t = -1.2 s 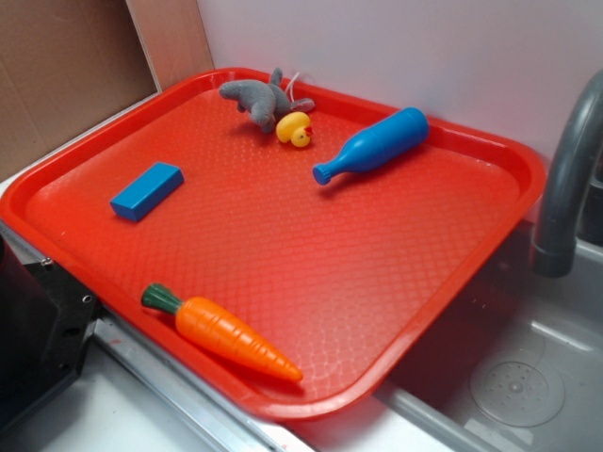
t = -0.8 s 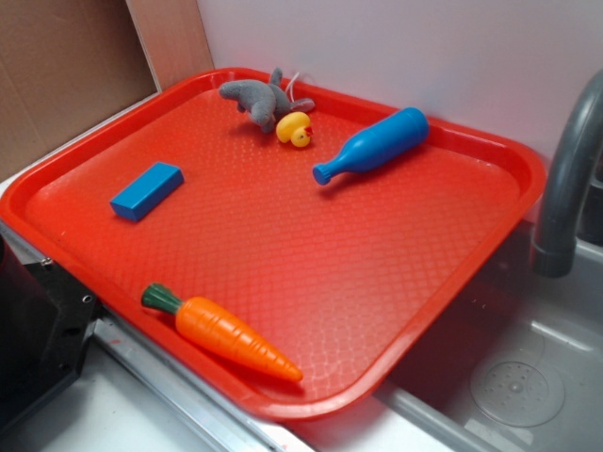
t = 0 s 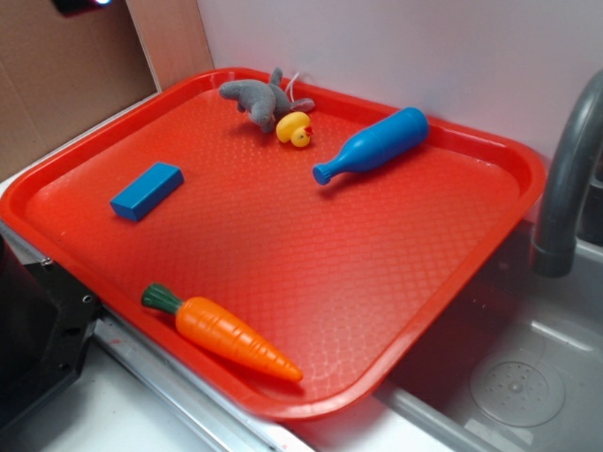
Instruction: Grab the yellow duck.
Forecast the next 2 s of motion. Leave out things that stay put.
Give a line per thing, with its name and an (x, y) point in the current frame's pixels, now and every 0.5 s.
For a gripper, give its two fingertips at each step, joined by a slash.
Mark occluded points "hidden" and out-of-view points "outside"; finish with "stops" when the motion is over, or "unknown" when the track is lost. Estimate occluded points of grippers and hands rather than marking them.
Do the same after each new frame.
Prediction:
gray plush toy: (259, 99) (259, 99) (259, 99) (257, 101) (248, 105)
robot's right gripper: (110, 13)/outside (199, 57)/(268, 26) (249, 105)/(311, 81) (258, 130)/(316, 111) (270, 138)/(311, 125)

